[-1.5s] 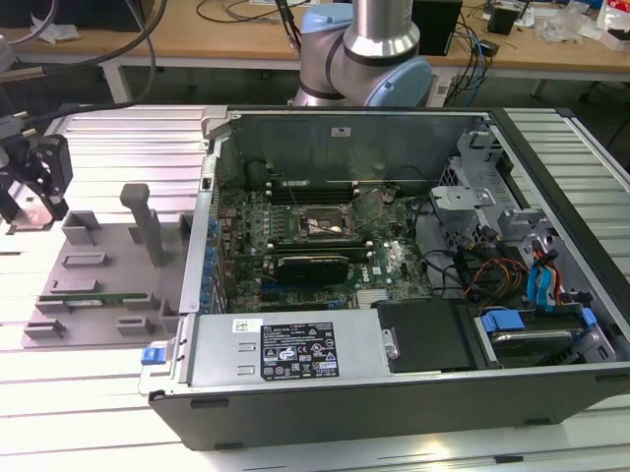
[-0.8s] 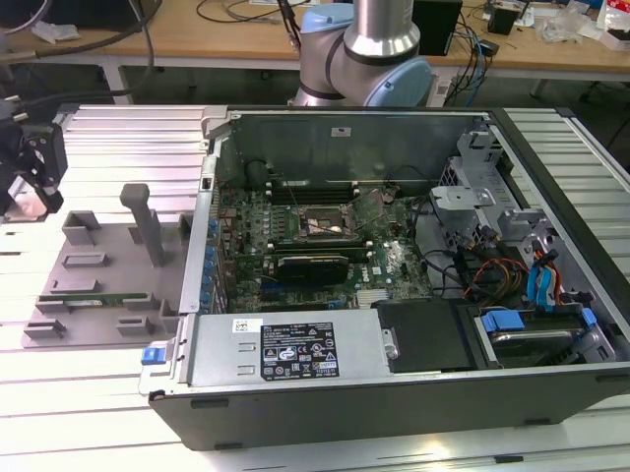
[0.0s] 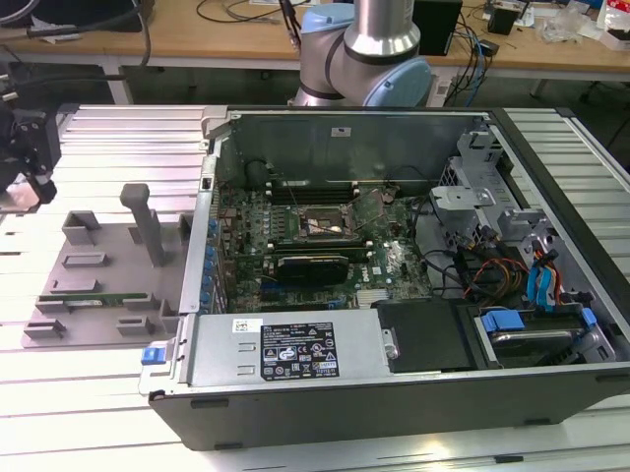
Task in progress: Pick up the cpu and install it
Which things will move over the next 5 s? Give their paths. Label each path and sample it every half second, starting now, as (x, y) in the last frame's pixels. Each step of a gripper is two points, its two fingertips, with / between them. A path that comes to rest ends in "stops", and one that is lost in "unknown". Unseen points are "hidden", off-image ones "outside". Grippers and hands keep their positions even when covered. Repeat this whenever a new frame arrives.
square silver CPU: (19, 199) (15, 194) (12, 189) (7, 183) (3, 176) (1, 170) (0, 164) (0, 158) (0, 150) (0, 141) (6, 138)
gripper: (55, 203)/(15, 205) (50, 197)/(9, 199) (48, 193)/(6, 196) (43, 187)/outside (39, 181)/outside (34, 176)/outside (30, 172)/outside (25, 166)/outside (19, 159)/outside (26, 149)/outside (31, 142)/outside

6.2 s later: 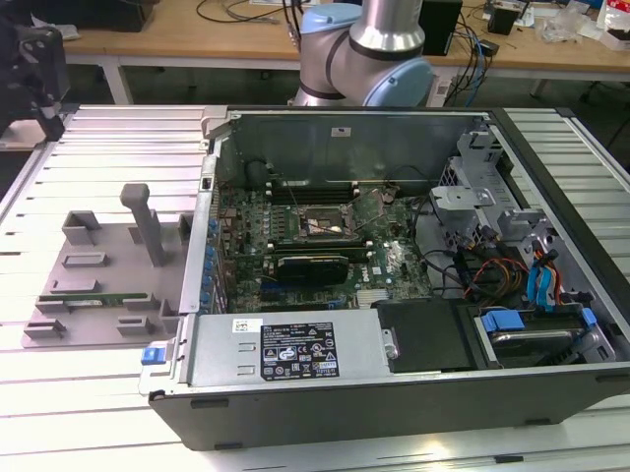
square silver CPU: (25, 135) (48, 135) (67, 135) (81, 135) (98, 135) (115, 135) (127, 135) (142, 135) (158, 135) (179, 134) (201, 134)
gripper: (65, 142)/(21, 144) (93, 141)/(49, 144) (105, 141)/(61, 144) (115, 141)/(72, 144) (131, 141)/(87, 144) (147, 141)/(105, 143) (161, 141)/(119, 143) (173, 141)/(131, 143) (189, 141)/(147, 143) (211, 140)/(169, 143) (232, 140)/(190, 142)

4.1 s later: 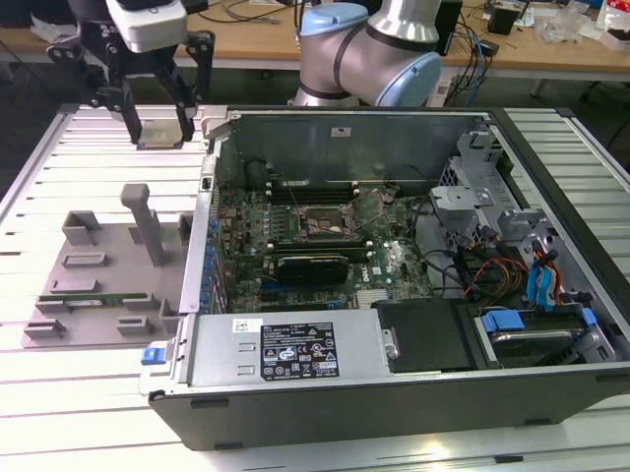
square silver CPU: (160, 135) (184, 134) (205, 134) (225, 134) (237, 134) (258, 134) (274, 135) (287, 137) (295, 141) (304, 146) (312, 151)
gripper: (193, 140)/(151, 143) (214, 140)/(172, 143) (236, 140)/(195, 142) (249, 140)/(208, 142) (262, 140)/(221, 142) (282, 140)/(241, 142) (297, 140)/(256, 142) (311, 142)/(271, 144) (316, 146)/(277, 148) (324, 149)/(285, 151) (332, 154)/(294, 156)

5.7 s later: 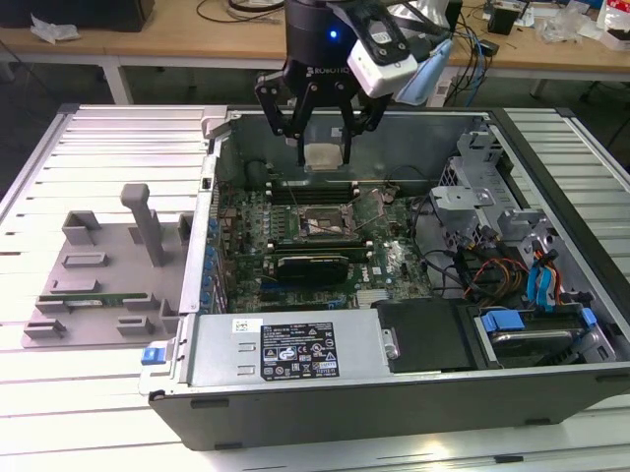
square silver CPU: (323, 157) (330, 162) (338, 167) (345, 172) (352, 177) (351, 179) (349, 184) (348, 187) stops
gripper: (343, 162)/(306, 164) (350, 165)/(314, 167) (359, 168)/(323, 171) (367, 171)/(332, 173) (369, 178)/(334, 180) (367, 182)/(333, 184) (366, 185)/(332, 187) (364, 190)/(331, 192) stops

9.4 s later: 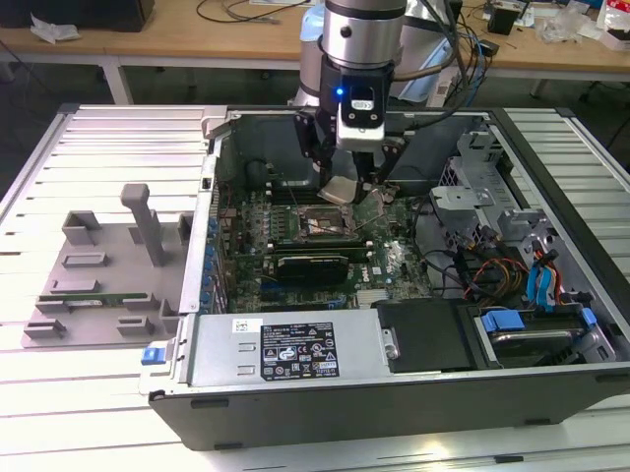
gripper: (357, 200)/(327, 188) (356, 200)/(327, 188) (354, 202)/(327, 187) (352, 202)/(327, 187) (351, 203)/(327, 186) (350, 203)/(327, 186) (349, 203)/(328, 185) (346, 204)/(328, 185) stops

